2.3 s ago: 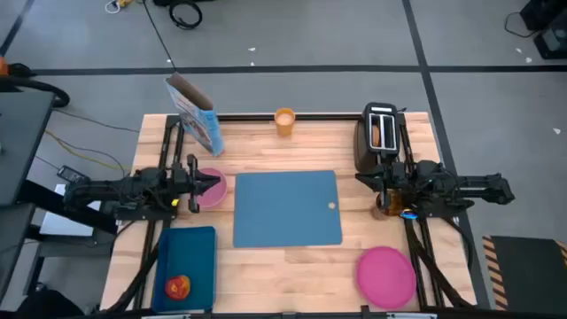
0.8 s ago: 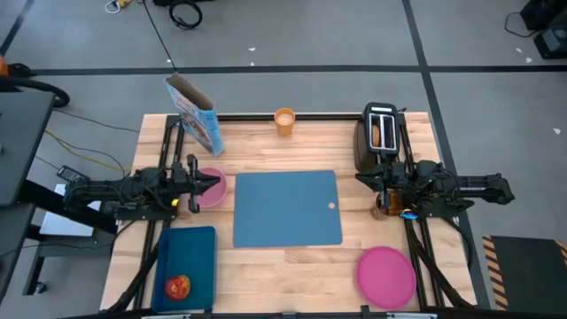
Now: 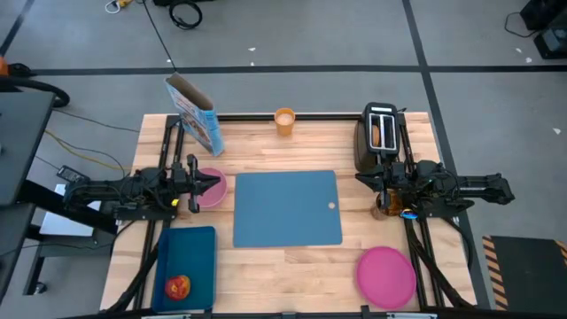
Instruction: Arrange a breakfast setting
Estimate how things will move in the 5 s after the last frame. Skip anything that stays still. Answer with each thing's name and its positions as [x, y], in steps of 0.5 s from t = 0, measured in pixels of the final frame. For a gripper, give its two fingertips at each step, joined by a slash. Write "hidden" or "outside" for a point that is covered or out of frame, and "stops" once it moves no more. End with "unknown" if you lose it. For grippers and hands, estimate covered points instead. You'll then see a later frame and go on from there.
light pink bowl: [206, 187] [206, 187] [206, 187] [206, 187] [206, 187] [206, 187] [206, 187] [206, 187] [212, 188] [239, 194] [266, 200]
robot's left gripper: [221, 178]/[221, 180] [221, 178]/[221, 180] [221, 178]/[221, 180] [218, 176]/[218, 178] [229, 181]/[229, 183] [221, 190]/[226, 200] [216, 195]/[224, 205] [217, 195]/[222, 201] [220, 202]/[221, 203] [260, 216]/[260, 217] [277, 223]/[277, 223]
robot's right gripper: [355, 176]/[355, 174] [355, 176]/[355, 174] [357, 173]/[356, 171] [360, 165]/[360, 163] [339, 169]/[339, 161] [334, 192]/[332, 172] [326, 200]/[324, 180] [324, 206]/[322, 186] [323, 200]/[322, 180] [317, 194]/[316, 173] [324, 200]/[323, 180]

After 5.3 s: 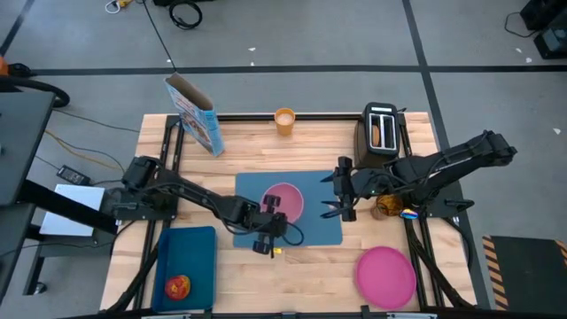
magenta plate: [386, 277] [386, 277] [386, 277] [386, 277] [386, 277] [386, 277] [386, 277] [386, 277] [382, 276] [365, 274] [329, 271]
robot's left gripper: [280, 225]/[280, 226] [281, 224]/[281, 226] [281, 221]/[280, 227] [280, 224]/[279, 231] [273, 235]/[271, 242] [268, 235]/[267, 242] [261, 235]/[261, 242] [256, 239]/[255, 246] [256, 239]/[255, 246] [249, 236]/[247, 243] [245, 232]/[244, 238]
robot's right gripper: [321, 201]/[321, 182] [319, 202]/[318, 182] [319, 202]/[318, 182] [319, 201]/[319, 181] [327, 212]/[328, 193] [333, 260]/[329, 239] [348, 283]/[357, 269] [355, 283]/[364, 276] [354, 289]/[358, 287] [348, 291]/[350, 290] [336, 292]/[336, 291]

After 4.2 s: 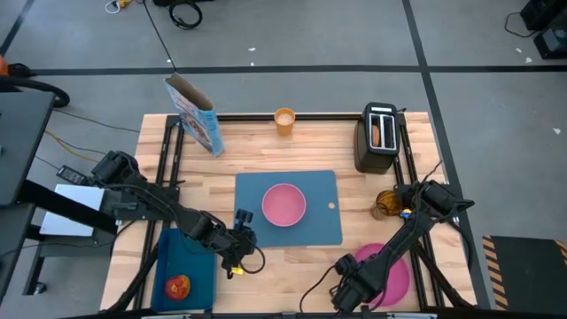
magenta plate: [380, 275] [355, 273] [312, 271] [269, 268] [253, 246] [250, 228] stops
robot's left gripper: [255, 239]/[254, 245] [245, 238]/[244, 244] [242, 231]/[241, 237] [233, 221]/[232, 229] [230, 202]/[230, 210] [230, 202]/[230, 210] [230, 202]/[231, 210] [230, 202]/[231, 211] [232, 200]/[232, 207] [249, 195]/[250, 202] [256, 198]/[256, 205]
robot's right gripper: [355, 289]/[357, 288] [340, 294]/[341, 293] [328, 292]/[328, 291] [289, 295]/[289, 294] [267, 264]/[267, 263] [273, 245]/[272, 244] [275, 243]/[274, 241] [276, 241]/[272, 236] [301, 194]/[301, 185] [362, 138]/[375, 130] [370, 137]/[383, 135]

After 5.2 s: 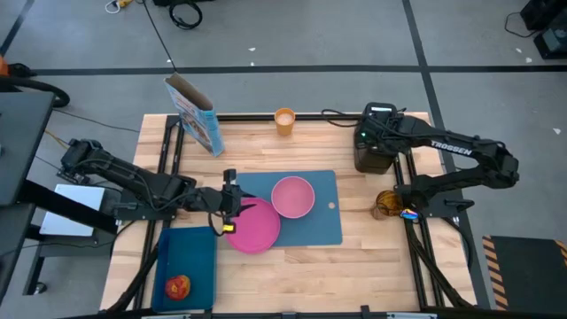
toasted bagel: hidden hidden hidden hidden [361, 112] [331, 146] [286, 197] [266, 218] [259, 221] [251, 224] [251, 229]
robot's left gripper: [256, 197]/[256, 204] [256, 199]/[256, 206] [255, 205]/[254, 212] [254, 194]/[254, 201] [254, 194]/[254, 201] [249, 194]/[249, 201] [234, 191]/[234, 198] stops
robot's right gripper: [371, 136]/[383, 135] [369, 132]/[376, 132] [379, 123]/[380, 123] [379, 100]/[380, 100] [369, 108]/[370, 107] [335, 140]/[336, 139] [290, 196]/[290, 195] [259, 226]/[259, 225] [251, 227]/[251, 225] [252, 231]/[252, 226] [254, 239]/[254, 231]

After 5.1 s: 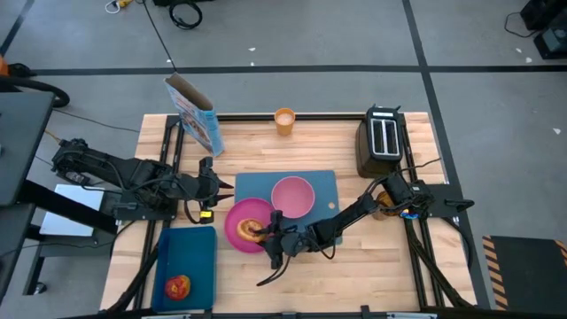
robot's left gripper: [234, 188]/[234, 195] [234, 188]/[234, 195] [239, 188]/[240, 196] [238, 208]/[237, 215] [240, 224]/[238, 231] stops
robot's right gripper: [254, 240]/[254, 231] [256, 243]/[256, 229] [256, 240]/[254, 224] [290, 234]/[289, 216] [345, 221]/[347, 204] [379, 224]/[381, 209] [397, 220]/[404, 203] [404, 219]/[410, 201] [406, 222]/[411, 205] [409, 220]/[413, 208] [404, 215]/[408, 205]

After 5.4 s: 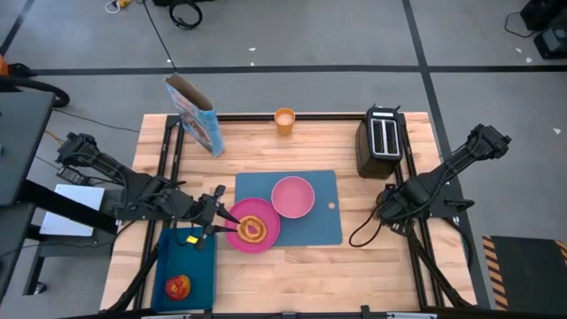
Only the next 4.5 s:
iridescent spoon: hidden hidden hidden hidden hidden [386, 211] [353, 201] [321, 194] [308, 191] [305, 189]
robot's left gripper: [241, 224]/[238, 231] [241, 224]/[238, 231] [240, 224]/[238, 231] [240, 226]/[237, 234] [239, 226]/[237, 234] [244, 229]/[242, 236] [273, 217]/[272, 225] [300, 196]/[300, 209] [316, 186]/[316, 195] [318, 185]/[319, 192]
robot's right gripper: [407, 221]/[413, 207] [408, 221]/[413, 210] [407, 220]/[411, 212] [406, 220]/[411, 212] [409, 229]/[414, 221] [408, 229]/[414, 221] [372, 216]/[377, 208] [334, 210]/[339, 203] [322, 204]/[327, 197] [320, 198]/[325, 191]

